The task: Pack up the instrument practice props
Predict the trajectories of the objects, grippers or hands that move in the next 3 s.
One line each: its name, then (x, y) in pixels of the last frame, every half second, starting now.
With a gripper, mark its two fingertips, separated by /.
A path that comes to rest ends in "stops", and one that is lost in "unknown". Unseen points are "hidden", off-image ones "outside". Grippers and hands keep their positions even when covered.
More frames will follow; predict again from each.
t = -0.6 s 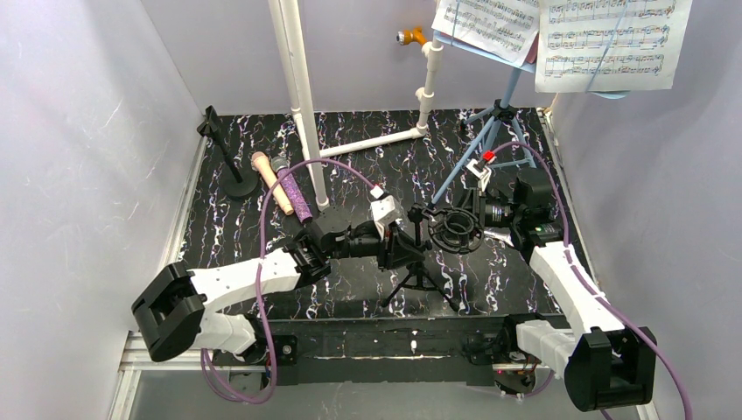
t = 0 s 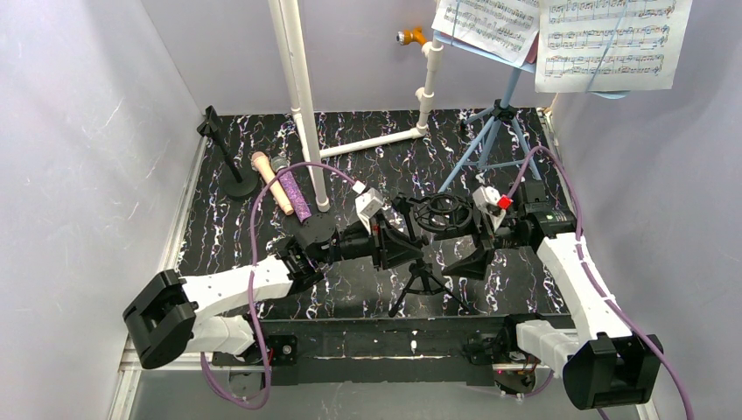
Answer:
robot's right gripper: (442, 271)/(434, 239) (442, 267)/(435, 236) (441, 257)/(435, 234) (440, 255)/(435, 236) (438, 247)/(436, 241) (436, 243)/(435, 238) (432, 232)/(432, 232)

